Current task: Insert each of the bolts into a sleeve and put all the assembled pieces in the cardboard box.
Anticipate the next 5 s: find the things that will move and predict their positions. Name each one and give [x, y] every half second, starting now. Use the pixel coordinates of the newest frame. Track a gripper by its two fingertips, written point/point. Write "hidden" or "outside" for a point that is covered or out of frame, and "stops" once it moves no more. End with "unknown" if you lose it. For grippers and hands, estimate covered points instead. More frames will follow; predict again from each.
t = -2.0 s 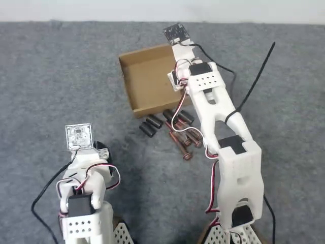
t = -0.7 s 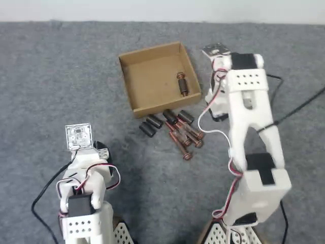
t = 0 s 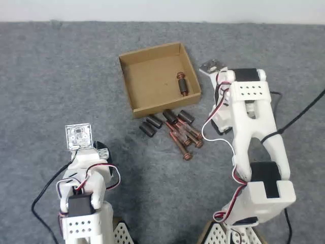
left gripper: [93, 142]/[96, 141] [93, 142]/[96, 141] [93, 142]/[96, 141] [93, 141]/[96, 140] [93, 141]/[96, 140] [93, 141]/[96, 140] [93, 141]/[96, 140] [93, 138]/[96, 137] [93, 134]/[97, 133] [115, 131]/[120, 131] [152, 127]/[158, 130]
right gripper: [215, 111]/[225, 108] [210, 120]/[221, 116] [186, 114]/[196, 109] [181, 117]/[191, 112] [183, 119]/[192, 114] [194, 114]/[202, 110] [215, 115]/[223, 113] [226, 128]/[234, 126] [234, 139]/[242, 138] [237, 144]/[245, 142] [237, 144]/[245, 142]

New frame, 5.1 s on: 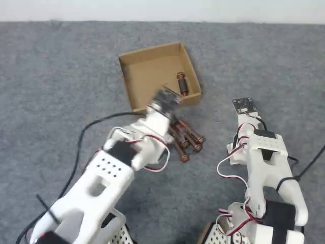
left gripper: [159, 127]/[166, 130] [167, 141]/[174, 147] [174, 142]/[180, 149] [172, 142]/[180, 147] [170, 142]/[180, 146] [169, 144]/[179, 145] [168, 147]/[176, 148] [165, 150]/[172, 153] [162, 153]/[169, 158] [159, 157]/[166, 162] [156, 160]/[163, 165]

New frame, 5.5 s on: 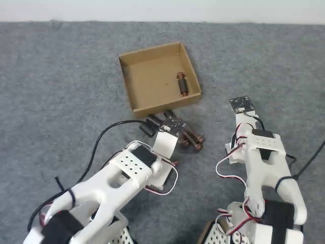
copper bolt: [161, 166] [158, 159] [154, 150] [155, 153] stops
left gripper: [153, 164]/[160, 168] [151, 158]/[159, 161] [147, 150]/[156, 151] [143, 151]/[154, 151] [140, 151]/[152, 150] [141, 154]/[153, 152] [142, 155]/[154, 153] [142, 155]/[154, 153] [143, 155]/[155, 153] [143, 155]/[155, 153] [141, 154]/[153, 152]

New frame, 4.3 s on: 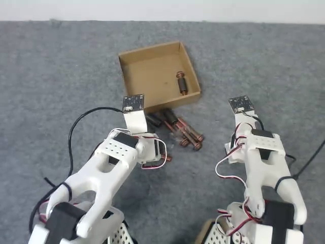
copper bolt: [155, 156] [155, 156] [154, 156] [152, 157] [151, 158] [146, 161] stops
left gripper: [144, 155]/[156, 154] [142, 154]/[154, 152] [140, 154]/[152, 151] [138, 154]/[149, 150] [140, 156]/[151, 152] [137, 154]/[148, 149] [136, 155]/[147, 150] [137, 157]/[148, 153] stops

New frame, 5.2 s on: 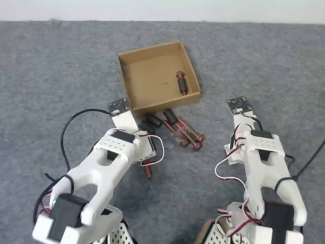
black sleeve: hidden hidden hidden hidden hidden hidden [164, 112] [162, 119] [160, 127] stops
copper bolt: [145, 162] [145, 162] [128, 152] [123, 148] [123, 148] [123, 148] [123, 142] [123, 126] [123, 111] [133, 96] [144, 88]
left gripper: [140, 158]/[148, 155] [140, 157]/[147, 155] [122, 147]/[129, 144] [117, 142]/[124, 140] [117, 142]/[124, 139] [117, 142]/[124, 139] [117, 135]/[124, 132] [116, 118]/[123, 115] [115, 101]/[122, 98] [126, 89]/[134, 89] [139, 86]/[147, 87]
right gripper: [235, 143]/[243, 141] [235, 143]/[243, 141] [232, 141]/[240, 139] [222, 115]/[230, 112] [200, 109]/[209, 106] [175, 111]/[185, 106] [159, 115]/[169, 109] [157, 123]/[167, 116] [155, 131]/[165, 124] stops

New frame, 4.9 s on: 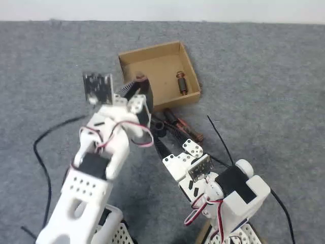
black sleeve: [159, 129] [159, 129] [159, 129] [159, 129] [159, 130] [159, 130] [159, 130] [159, 129] [160, 129] [161, 129] [166, 124]
copper bolt: [142, 84] [147, 98] [148, 103] [150, 110] [153, 116] [156, 122] [157, 124] [158, 125] [159, 127] [161, 127] [166, 122]
left gripper: [137, 81]/[145, 82] [143, 96]/[152, 98] [143, 101]/[153, 103] [146, 108]/[156, 110] [149, 115]/[159, 116] [151, 120]/[162, 122] [151, 117]/[164, 121] [152, 115]/[167, 120] [141, 111]/[153, 114] [115, 109]/[120, 108] [99, 117]/[103, 116]
right gripper: [154, 132]/[165, 125] [154, 132]/[165, 125] [154, 132]/[165, 125] [154, 133]/[164, 125] [154, 133]/[164, 126] [154, 133]/[164, 126] [154, 133]/[164, 126] [154, 132]/[165, 125] [154, 132]/[165, 125] [155, 132]/[167, 125] [161, 126]/[173, 120]

